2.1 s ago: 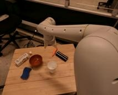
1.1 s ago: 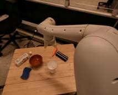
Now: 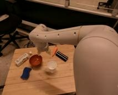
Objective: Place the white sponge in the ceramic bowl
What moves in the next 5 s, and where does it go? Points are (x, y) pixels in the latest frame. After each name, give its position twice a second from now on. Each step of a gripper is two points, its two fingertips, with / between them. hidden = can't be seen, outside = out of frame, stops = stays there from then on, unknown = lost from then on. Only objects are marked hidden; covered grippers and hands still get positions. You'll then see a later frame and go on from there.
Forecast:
robot's right gripper: (39, 55)/(50, 54) (28, 68)/(40, 65) (21, 76)/(33, 74) (18, 78)/(31, 75) (18, 78)/(31, 75) (18, 78)/(30, 75) (18, 78)/(30, 75) (19, 74)/(31, 72) (20, 68)/(32, 66) (19, 69)/(31, 67) (20, 69)/(31, 68)

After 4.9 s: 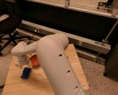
robot's right gripper: (20, 69)/(31, 68) (20, 71)/(31, 70) (20, 74)/(30, 72) (23, 74)/(26, 73) stops

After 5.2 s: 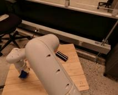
blue and white sponge: (24, 73) (24, 73) (24, 73) (22, 69) (19, 65) (19, 65) (19, 65) (19, 59) (20, 57) (22, 56) (27, 53)
robot's right gripper: (24, 73)/(26, 73) (24, 73)/(26, 73) (24, 73)/(26, 73) (22, 69)/(25, 68) (19, 64)/(22, 64) (19, 64)/(22, 64) (19, 65)/(22, 64) (18, 60)/(20, 59) (19, 55)/(22, 55) (21, 55)/(24, 54) (26, 53)/(29, 53)

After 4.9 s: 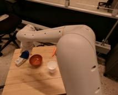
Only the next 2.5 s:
blue and white sponge: (25, 54) (36, 50) (37, 49) (33, 53) stops
robot's right gripper: (25, 53)/(28, 53) (35, 50)/(38, 50) (36, 47)/(38, 47) (31, 52)/(35, 51) stops

